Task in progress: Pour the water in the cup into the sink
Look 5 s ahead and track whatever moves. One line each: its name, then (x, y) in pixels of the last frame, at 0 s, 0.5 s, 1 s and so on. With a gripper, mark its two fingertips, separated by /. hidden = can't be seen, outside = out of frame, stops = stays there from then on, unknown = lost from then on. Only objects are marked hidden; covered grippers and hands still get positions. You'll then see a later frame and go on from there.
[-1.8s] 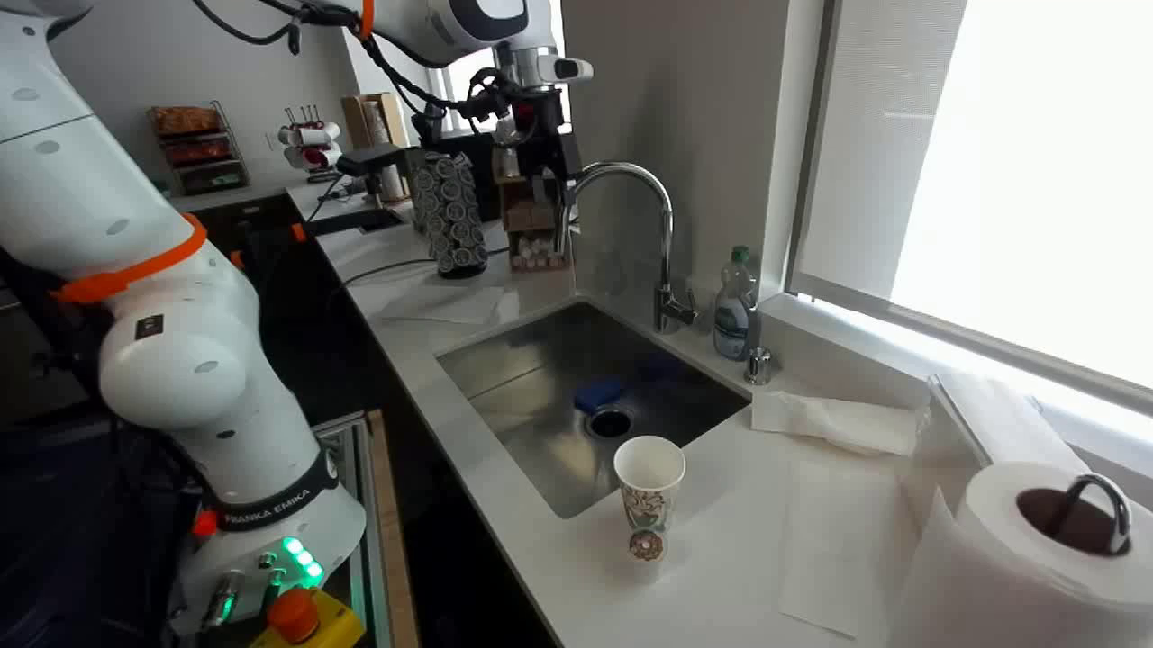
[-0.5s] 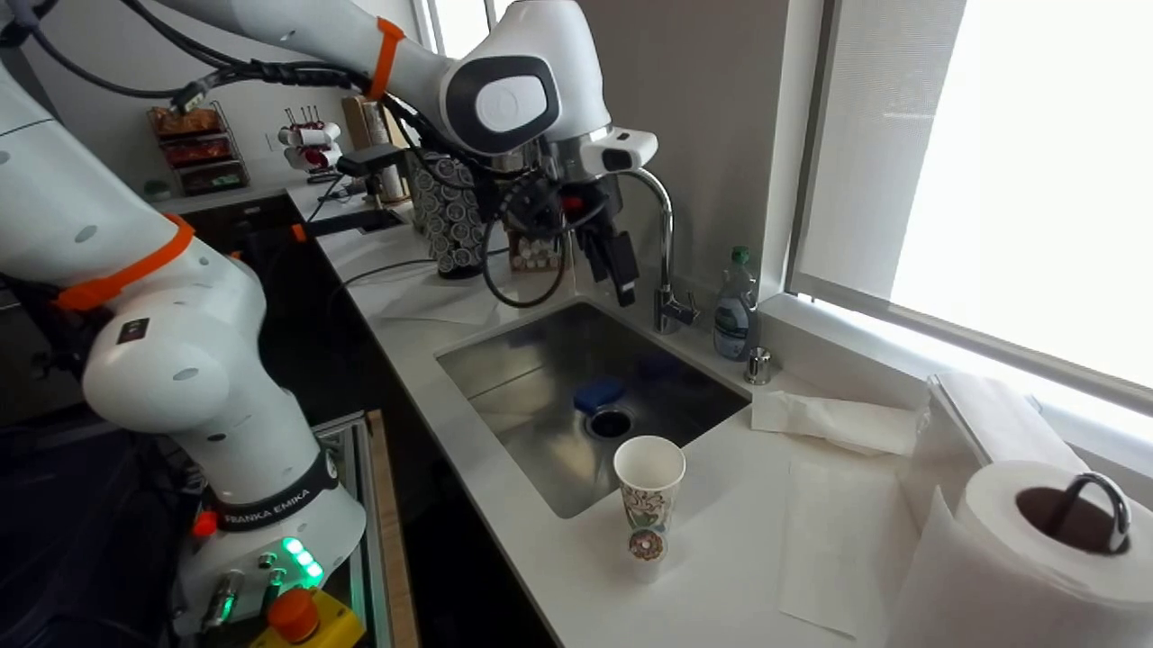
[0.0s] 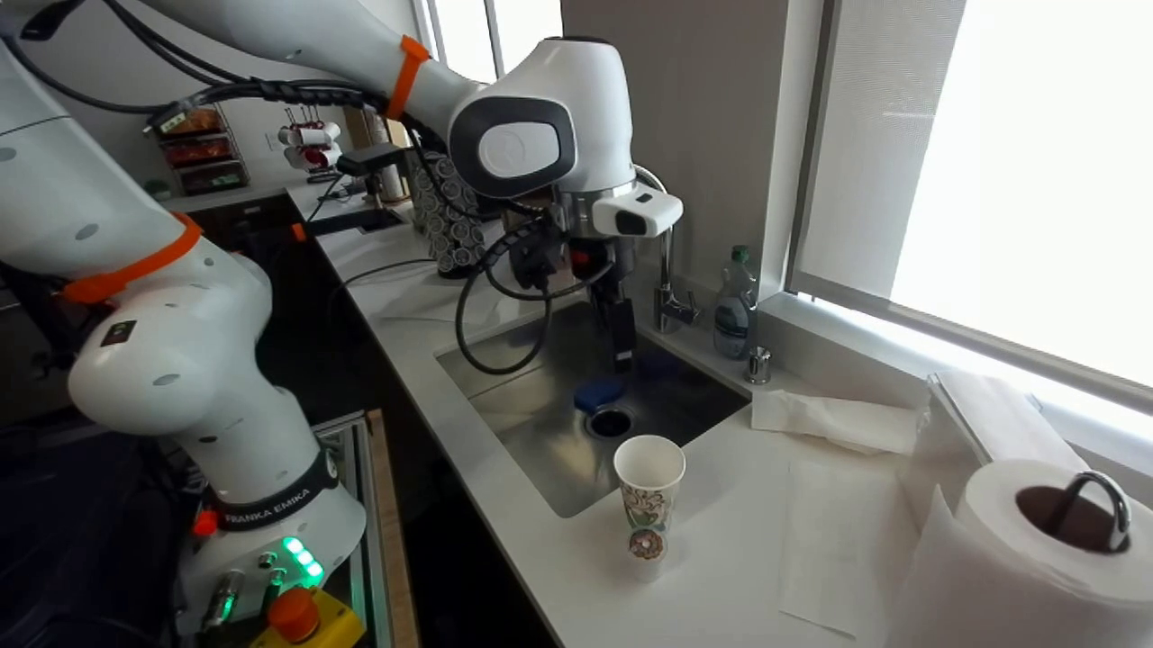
patterned paper cup: (649, 486) (649, 486) (649, 486) (649, 486) (649, 486) (649, 486) (649, 486) (656, 471) (668, 435) (667, 389) (656, 355)
gripper: (623, 371)/(606, 337) (625, 383)/(609, 346) (642, 448)/(631, 399) (654, 488)/(637, 433) (660, 503)/(644, 454) (664, 508)/(653, 473) (668, 503)/(661, 481) (667, 489)/(666, 487) (678, 435)/(677, 433) (674, 376)/(674, 375) (656, 334)/(656, 334)

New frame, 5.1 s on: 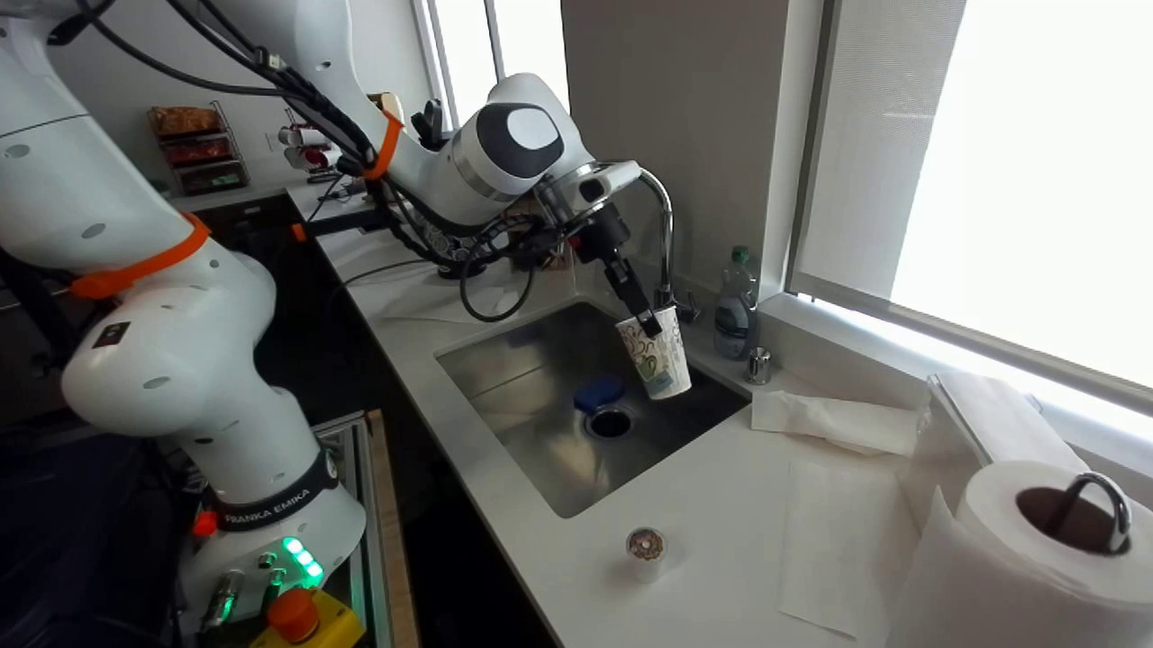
patterned paper cup: (656, 353) (665, 347) (667, 346) (673, 340) (679, 329) (680, 328) (673, 321) (667, 309) (664, 295) (666, 284) (671, 284)
gripper: (656, 333)/(656, 333) (664, 327)/(664, 327) (661, 321)/(661, 322) (665, 314)/(665, 315) (670, 300)/(670, 302) (671, 300)/(671, 302) (667, 291)/(667, 292) (656, 280)/(657, 281) (651, 265)/(652, 267) (652, 254)/(653, 256) (657, 256)/(658, 258)

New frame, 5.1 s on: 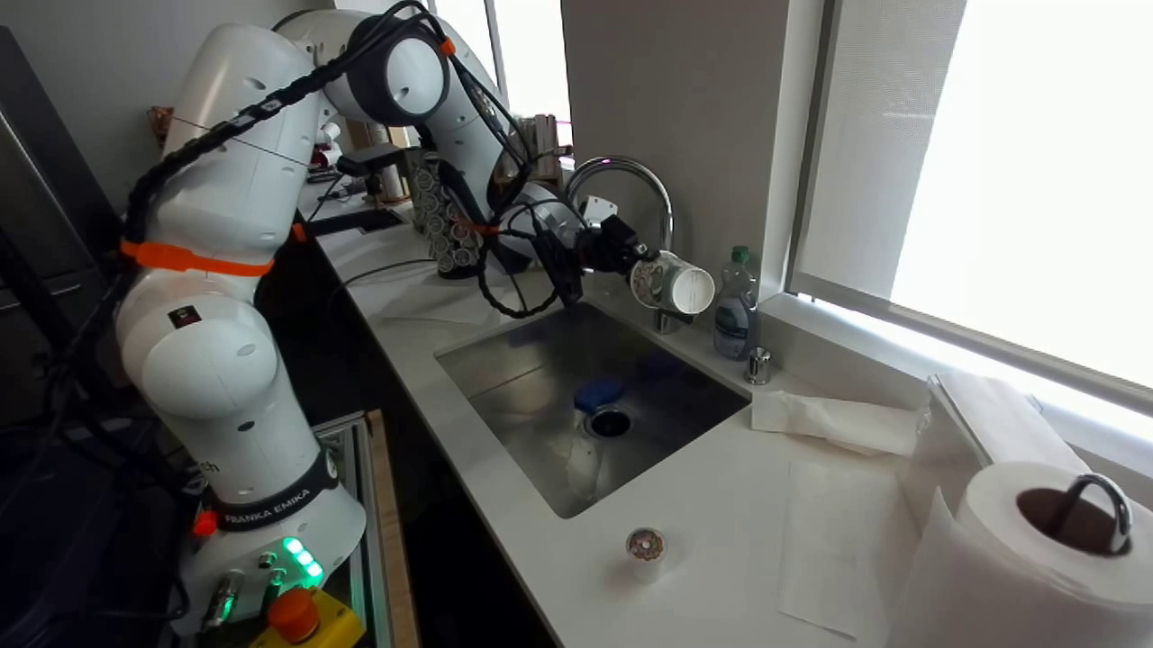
patterned paper cup: (672, 284) (680, 300) (663, 322) (655, 356) (663, 376) (674, 368) (670, 373) (668, 380) (668, 379) (671, 386) (686, 422)
gripper: (657, 255)/(658, 257) (669, 272)/(670, 273) (657, 292)/(657, 293) (648, 329)/(648, 329) (654, 359)/(655, 358) (657, 364)/(658, 363) (652, 373)/(654, 371) (649, 389)/(651, 387) (634, 381)/(636, 379) (648, 391)/(650, 389) (662, 429)/(664, 427)

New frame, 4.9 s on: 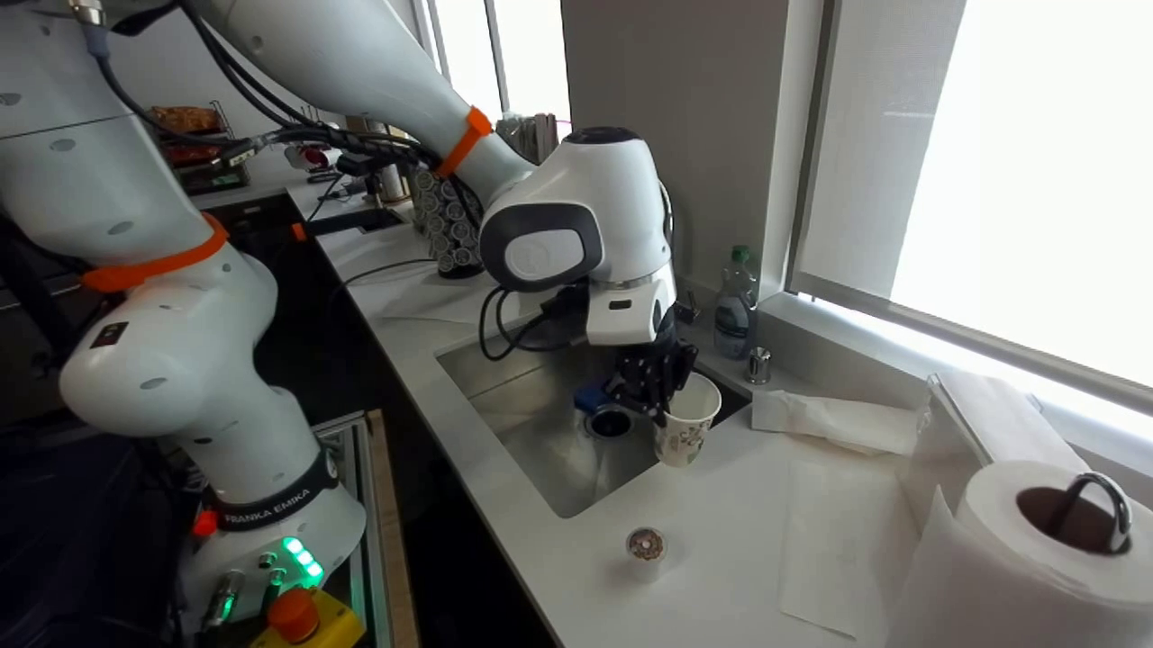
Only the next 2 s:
patterned paper cup: (685, 419) (694, 440) (703, 461) stops
gripper: (660, 423)/(662, 421) (678, 450)/(680, 449) (682, 464)/(697, 454) (671, 439)/(713, 407) (596, 378)/(636, 346)

